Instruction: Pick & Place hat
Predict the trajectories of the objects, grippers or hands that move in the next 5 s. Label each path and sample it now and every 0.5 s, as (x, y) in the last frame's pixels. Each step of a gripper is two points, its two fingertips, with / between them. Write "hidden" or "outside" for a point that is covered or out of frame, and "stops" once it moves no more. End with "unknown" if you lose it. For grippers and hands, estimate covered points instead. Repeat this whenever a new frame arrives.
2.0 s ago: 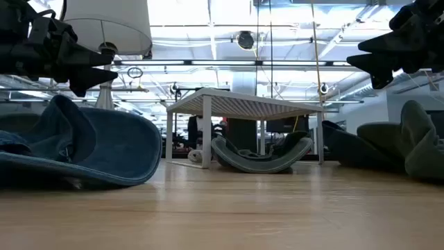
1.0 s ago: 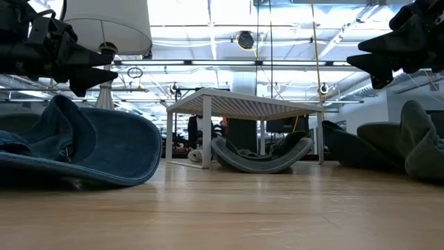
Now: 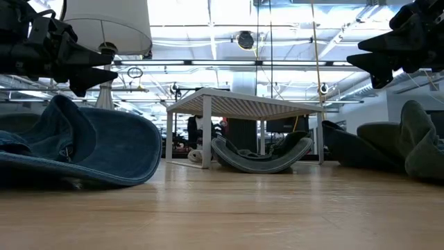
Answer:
robot's right gripper: (358, 44)/(348, 57) (356, 35)/(346, 49) (349, 34)/(343, 48) (324, 8)/(327, 20) outside outside outside/(313, 7) (364, 7)/(388, 20) (351, 62)/(376, 65) (356, 82)/(384, 82) (364, 112)/(393, 110)

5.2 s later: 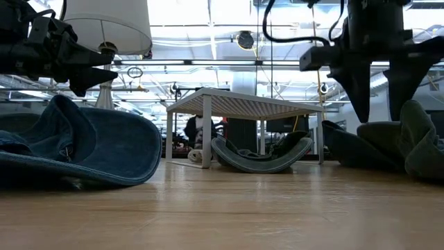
olive green cap: (413, 142) (413, 142) (403, 129) (390, 112) (372, 90) (330, 47) (288, 3) (255, 1) (228, 1) hidden hidden
robot's left gripper: (119, 76)/(113, 63) (119, 76)/(113, 63) (119, 76)/(113, 63) (119, 76)/(113, 63) (119, 76)/(113, 63) (119, 76)/(113, 63) (119, 76)/(113, 63) (119, 76)/(113, 63) (119, 76)/(113, 63) (119, 59)/(110, 39) (110, 8)/outside
robot's right gripper: (370, 122)/(398, 118) (375, 129)/(401, 124) (387, 133)/(388, 133) (376, 97)/(376, 98) (358, 43)/(359, 44) outside outside outside outside outside outside

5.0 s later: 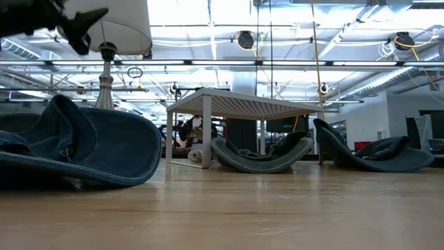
robot's left gripper: (110, 8)/outside outside outside outside outside outside outside outside outside outside outside

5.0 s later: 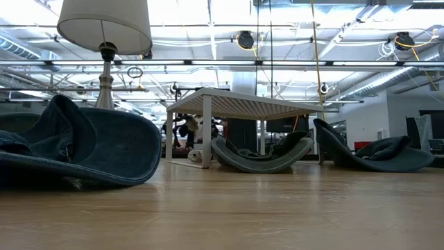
olive green cap: hidden hidden hidden (229, 2) (234, 1) hidden (253, 3) (254, 2) (255, 1) (256, 1) (251, 1)

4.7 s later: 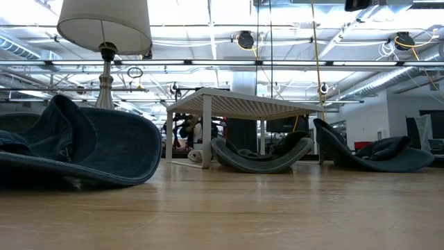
olive green cap: hidden (251, 1) (238, 10) (249, 16) (261, 33) (261, 57) (264, 74) (266, 82) (265, 85) stops
robot's left gripper: outside outside outside outside outside (269, 28)/(269, 27) (263, 49)/(264, 48) (252, 63)/(253, 62) (248, 69)/(250, 67) (241, 76)/(256, 63) (225, 74)/(241, 63)

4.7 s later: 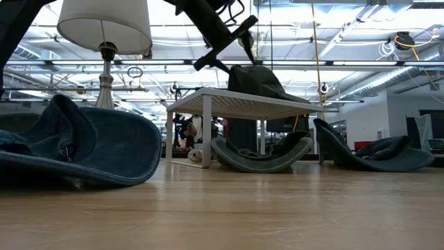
blue denim cap: (75, 144) (75, 144) (75, 144) (75, 144) (75, 144) (75, 144) (75, 145) (78, 146) (82, 149) (84, 144) (101, 111)
dark green cap: (21, 139) (21, 139) (21, 139) (21, 139) (21, 139) (21, 139) (21, 139) (21, 139) (25, 135) (31, 118) (50, 71)
robot's left gripper: (236, 79)/(252, 65) (215, 67)/(231, 56) (184, 35)/(200, 21) (134, 18)/(136, 1) (92, 20)/(90, 3) (39, 68)/(41, 66) (22, 110)/(25, 116) (28, 121)/(30, 123) (31, 122)/(31, 122) (49, 90)/(49, 90) (88, 30)/(88, 30)

